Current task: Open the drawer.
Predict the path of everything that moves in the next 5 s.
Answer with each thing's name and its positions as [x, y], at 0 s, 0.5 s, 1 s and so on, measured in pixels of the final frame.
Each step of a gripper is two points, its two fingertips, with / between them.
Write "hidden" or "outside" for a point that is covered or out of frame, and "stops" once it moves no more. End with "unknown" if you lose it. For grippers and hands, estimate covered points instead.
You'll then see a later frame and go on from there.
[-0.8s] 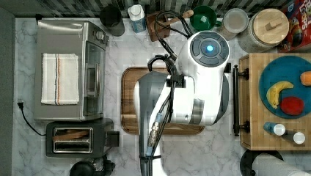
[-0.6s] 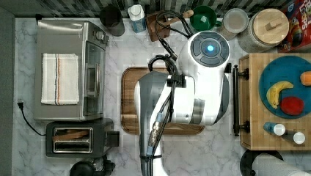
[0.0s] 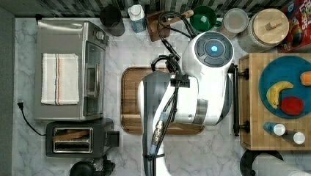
gripper: [194, 87]/[176, 69] [205, 82]/[182, 73] [223, 83]/[198, 79] [240, 84]/[216, 83] [252, 90]/[229, 88] [253, 96]/[231, 94] [248, 95]/[228, 93] [242, 95]/[222, 93] [241, 98]/[222, 96] stops

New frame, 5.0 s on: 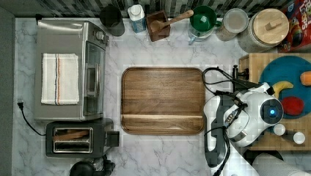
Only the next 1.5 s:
wooden drawer with black handle: [277, 101] [267, 101] [246, 101] [228, 101]
gripper: [241, 99]/[222, 94] [232, 99]/[213, 92] [205, 97]/[187, 93] [188, 96]/[169, 93]

